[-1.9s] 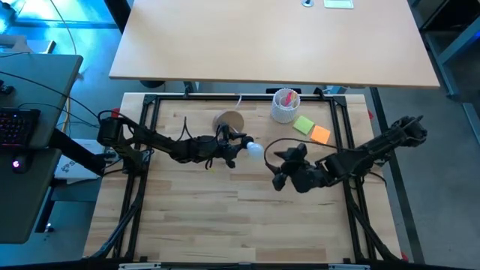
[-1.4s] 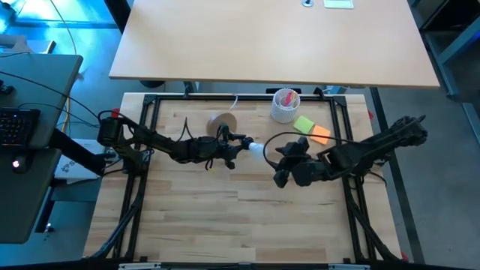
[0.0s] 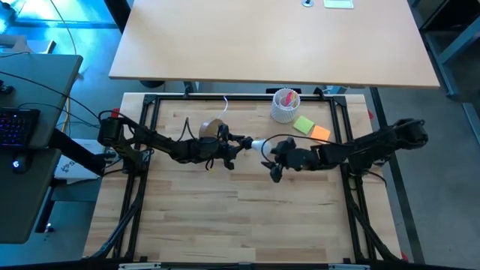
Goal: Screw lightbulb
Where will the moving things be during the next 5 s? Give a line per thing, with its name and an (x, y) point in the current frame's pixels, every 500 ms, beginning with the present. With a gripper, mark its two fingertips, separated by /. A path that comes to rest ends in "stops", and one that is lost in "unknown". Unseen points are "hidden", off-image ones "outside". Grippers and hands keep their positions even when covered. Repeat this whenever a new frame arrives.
white lightbulb: (261, 146) (261, 146) (262, 146) (263, 152) (265, 157) (266, 162) (265, 165) (264, 169) (265, 153) (257, 154) (251, 156)
lamp with round base and black socket: (223, 134) (223, 133) (223, 133) (224, 140) (224, 147) (224, 153) (223, 153) (221, 153) (226, 142) stops
robot's left gripper: (245, 137)/(246, 145) (245, 137)/(246, 144) (245, 138)/(246, 145) (247, 146)/(247, 154) (246, 158)/(245, 166) (246, 157)/(245, 165) (243, 159)/(241, 167) (242, 158)/(241, 162) (245, 147)/(245, 147) (242, 146)/(242, 147) (241, 148)/(241, 149)
robot's right gripper: (261, 163)/(267, 152) (258, 153)/(264, 142) (258, 153)/(264, 140) (263, 158)/(262, 146) (269, 163)/(263, 157) (267, 166)/(267, 153) (270, 179)/(273, 165) (276, 181)/(282, 171) (269, 170)/(274, 159) (267, 171)/(272, 155) (275, 173)/(282, 161)

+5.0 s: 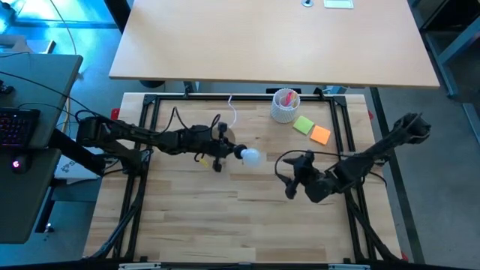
white lightbulb: (251, 156) (248, 138) (247, 134) (248, 138) (248, 141) (249, 141) (249, 140) (249, 141) (248, 143) stops
lamp with round base and black socket: (228, 143) (225, 131) (224, 129) (225, 132) (225, 134) stops
robot's left gripper: (241, 148)/(241, 149) (240, 130)/(240, 131) (239, 132)/(239, 133) (239, 136)/(239, 137) (239, 137)/(239, 138) (239, 137)/(239, 139) (239, 138)/(239, 139) stops
robot's right gripper: (275, 173)/(282, 161) (286, 143)/(294, 130) (270, 145)/(277, 132) (262, 150)/(269, 135) (258, 142)/(267, 123) (254, 148)/(262, 128) (247, 150)/(255, 131) (245, 148)/(251, 131) (252, 150)/(245, 137) (252, 158)/(247, 142) (252, 149)/(259, 133)

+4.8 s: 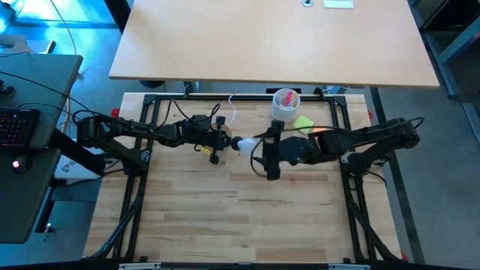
robot's right gripper: (252, 157)/(253, 138) (249, 150)/(257, 136) (246, 153)/(252, 139) (245, 151)/(249, 135) (249, 158)/(240, 147) (248, 155)/(256, 141) (245, 149)/(254, 136) (245, 151)/(250, 136) (246, 159)/(239, 149) (246, 161)/(252, 145) (244, 147)/(252, 134)

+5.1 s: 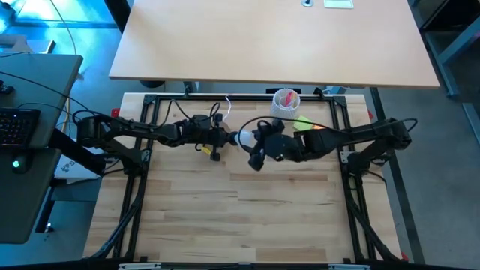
robot's right gripper: (244, 145)/(252, 132) (246, 146)/(246, 130) (250, 156)/(246, 144) (242, 150)/(250, 137) (243, 144)/(249, 130) (250, 144)/(243, 135) (250, 153)/(255, 138) (246, 149)/(251, 135) (252, 145)/(245, 135) (251, 155)/(252, 139) (247, 150)/(252, 134)

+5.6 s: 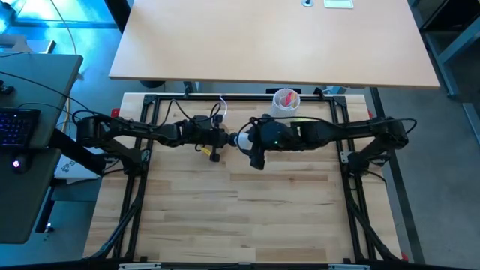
robot's right gripper: (241, 149)/(246, 133) (240, 148)/(244, 131) (244, 145)/(248, 128) (245, 146)/(247, 129) (245, 146)/(249, 130) (246, 146)/(247, 129) (250, 157)/(241, 145) (249, 150)/(256, 135) (248, 149)/(252, 134) (253, 152)/(246, 138) (255, 152)/(260, 136)

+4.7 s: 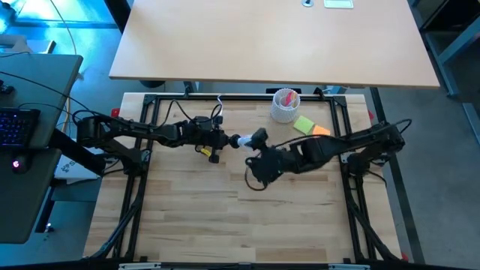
white lightbulb: (247, 143) (247, 142) (247, 141) (247, 142) (249, 143) (247, 154) (246, 154) (246, 151) (246, 147) stops
lamp with round base and black socket: (216, 137) (216, 136) (216, 136) (216, 136) (216, 138) (213, 149) (211, 151) (210, 150) stops
robot's left gripper: (235, 141)/(235, 142) (235, 140)/(234, 141) (234, 140)/(234, 141) (235, 140)/(235, 141) (236, 143)/(236, 144) (235, 151)/(235, 152) (232, 155)/(232, 155) (232, 152)/(232, 152) (232, 147)/(232, 147) stops
robot's right gripper: (251, 158)/(245, 144) (252, 150)/(260, 135) (245, 148)/(251, 133) (246, 149)/(250, 134) (249, 150)/(252, 136) (254, 158)/(245, 150) (253, 157)/(241, 158) (255, 161)/(244, 154) (259, 164)/(265, 146) (247, 158)/(255, 145) (249, 149)/(256, 134)

